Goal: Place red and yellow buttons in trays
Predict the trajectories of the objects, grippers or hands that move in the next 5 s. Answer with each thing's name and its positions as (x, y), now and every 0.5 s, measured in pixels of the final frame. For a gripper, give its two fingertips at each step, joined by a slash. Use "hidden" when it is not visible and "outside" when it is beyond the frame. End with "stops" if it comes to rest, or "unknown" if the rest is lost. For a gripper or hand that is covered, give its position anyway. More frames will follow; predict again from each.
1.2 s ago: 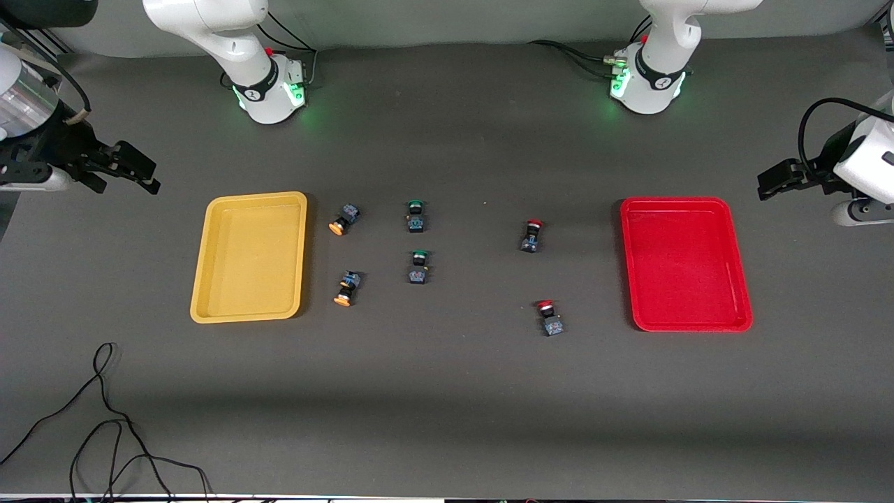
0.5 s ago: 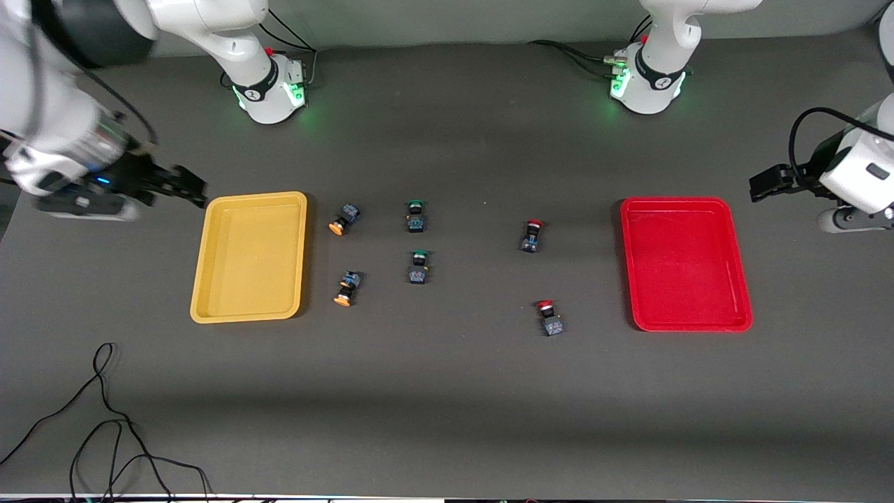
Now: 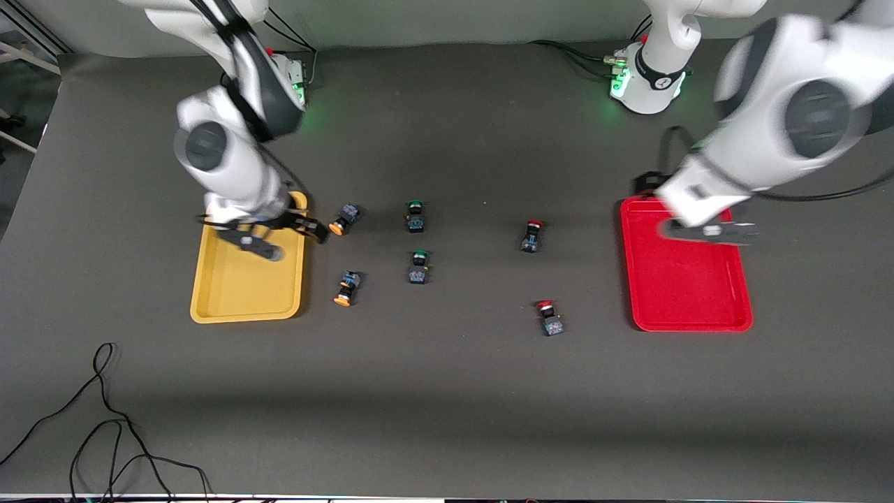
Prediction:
yellow push button: (344, 219) (344, 219) (343, 219) (294, 225) (256, 231) (261, 239) (261, 239) (261, 239) hidden (261, 239) (261, 239)
yellow push button: (348, 288) (348, 288) (348, 288) (348, 288) (348, 288) (348, 288) (348, 288) (340, 287) (319, 286) (254, 280) (266, 281)
red push button: (532, 236) hidden hidden hidden hidden (646, 229) (675, 233) (661, 229) hidden hidden hidden
robot's left gripper: (645, 196)/(697, 200) (541, 213)/(582, 216) (514, 224)/(550, 226) (518, 238)/(542, 239) (530, 246)/(543, 245) (661, 236)/(675, 234) (661, 235)/(673, 234) (647, 232)/(680, 230) (591, 287)/(633, 276) (528, 320)/(563, 307) (531, 327)/(558, 317)
robot's right gripper: (284, 225)/(319, 240) (328, 220)/(356, 238) (336, 212)/(360, 229) (332, 216)/(344, 225) (241, 224)/(253, 233) (236, 225)/(263, 244) (316, 257)/(345, 277) (344, 272)/(362, 284) (327, 275)/(338, 282) (257, 266)/(267, 273) (250, 264)/(270, 278)

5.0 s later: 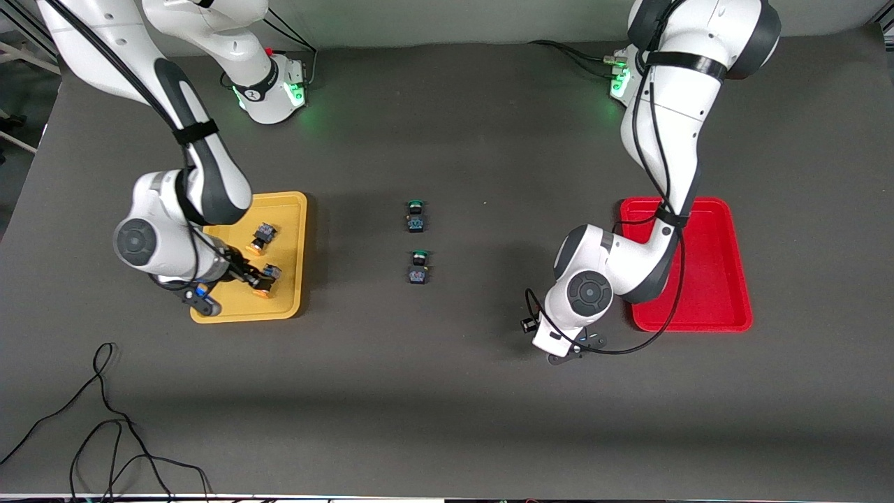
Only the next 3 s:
red push button: (536, 326) (543, 313) (641, 286) (684, 279) (691, 281) stops
robot's left gripper: (532, 327)/(557, 317) (541, 316)/(556, 310) (631, 281)/(650, 278) (692, 278)/(709, 278) (685, 271)/(723, 273) (724, 226)/(774, 224) (716, 201)/(771, 198)
robot's right gripper: (248, 264)/(269, 279) (162, 259)/(195, 279) (75, 220)/(121, 229) (75, 204)/(124, 209) (67, 204)/(118, 210) (64, 216)/(119, 216) (66, 220)/(122, 218)

